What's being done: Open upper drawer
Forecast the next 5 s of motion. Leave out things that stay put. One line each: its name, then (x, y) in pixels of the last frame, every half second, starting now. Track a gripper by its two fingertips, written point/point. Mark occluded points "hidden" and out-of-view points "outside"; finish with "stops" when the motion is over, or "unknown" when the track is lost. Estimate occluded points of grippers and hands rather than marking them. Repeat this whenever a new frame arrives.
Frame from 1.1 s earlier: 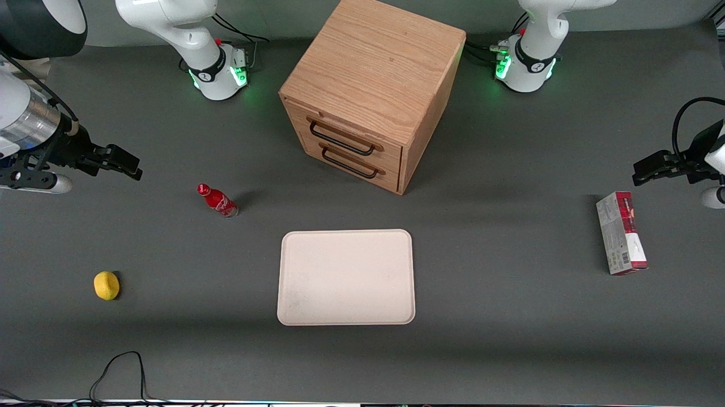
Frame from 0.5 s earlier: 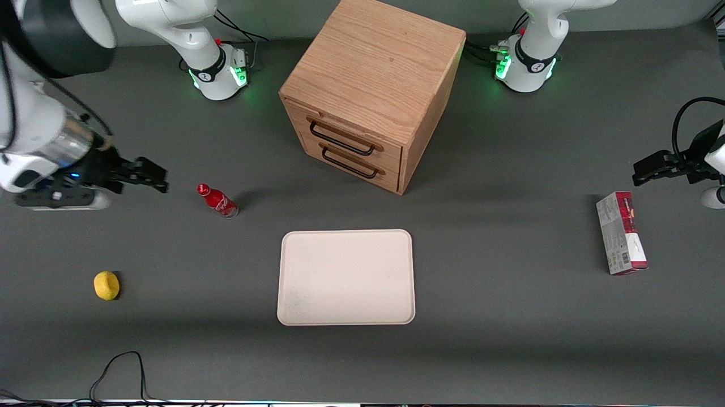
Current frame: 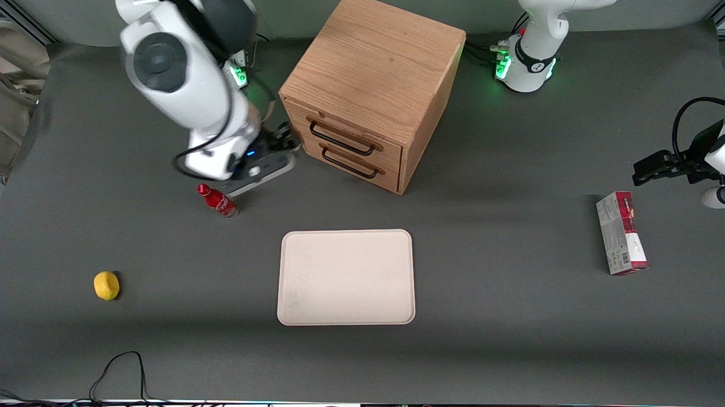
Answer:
upper wooden drawer: (364, 96) (364, 96) (364, 96) (364, 96) (363, 98) (351, 119) (333, 154) (326, 167) (321, 177) stops
left gripper: (298, 145)/(291, 130) (326, 129)/(316, 115) (341, 134)/(331, 121) (346, 139)/(339, 128) (344, 142)/(340, 135) (331, 165)/(326, 160) (303, 202)/(299, 195) (287, 212)/(283, 205) (265, 218)/(260, 209) (224, 211)/(218, 197) (152, 190)/(149, 177)

